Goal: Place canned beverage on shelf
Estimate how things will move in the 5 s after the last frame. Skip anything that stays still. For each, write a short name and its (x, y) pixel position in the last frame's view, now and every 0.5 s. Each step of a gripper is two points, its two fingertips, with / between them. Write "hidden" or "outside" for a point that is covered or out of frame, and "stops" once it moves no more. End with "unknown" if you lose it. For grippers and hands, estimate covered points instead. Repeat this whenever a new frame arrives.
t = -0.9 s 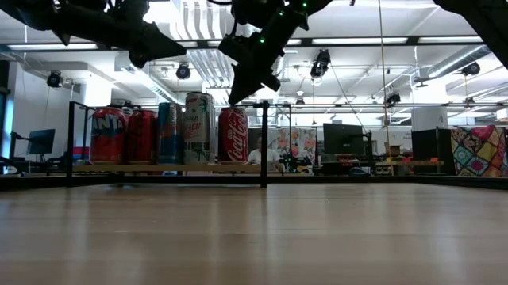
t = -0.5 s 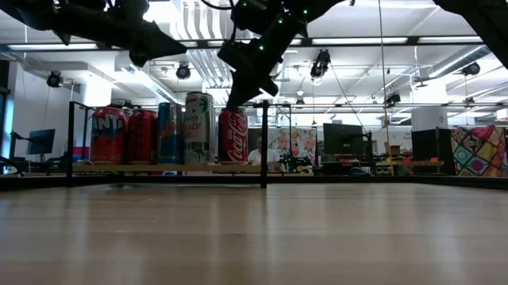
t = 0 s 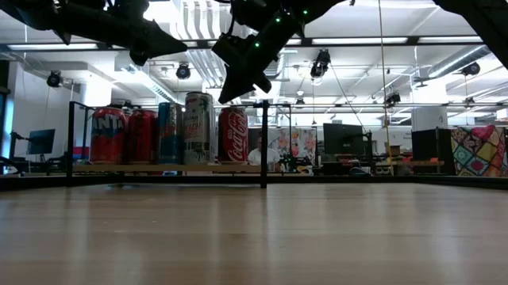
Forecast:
robot's left gripper: (186, 50)/(186, 50) (184, 63)/(184, 63) (186, 56)/(186, 56) (189, 41)/(189, 41) (191, 44)/(191, 44) (191, 45)/(191, 45) (191, 44)/(191, 44) (191, 44)/(191, 44) (193, 33)/(193, 33) outside outside
robot's right gripper: (222, 103)/(222, 103) (227, 84)/(227, 84) (240, 95)/(240, 95) (243, 110)/(243, 110) (243, 111)/(243, 111) (250, 101)/(250, 101) (246, 106)/(246, 106) (235, 107)/(235, 107) (223, 78)/(223, 78) (226, 16)/(226, 16) (300, 7)/(300, 7)

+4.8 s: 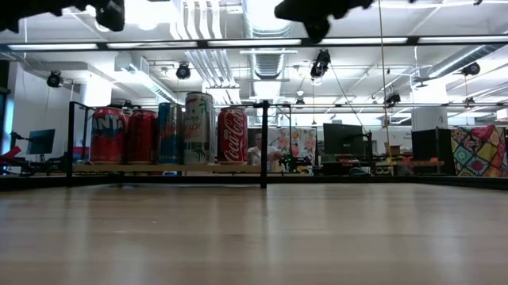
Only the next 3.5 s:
robot's left gripper: outside outside (110, 3)/(110, 3) (124, 44)/(124, 44) (133, 76)/(133, 76) stops
robot's right gripper: (269, 10)/(269, 10) (332, 4)/(332, 4) (370, 20)/(370, 20) (400, 43)/(400, 43) (399, 77)/(399, 77) stops

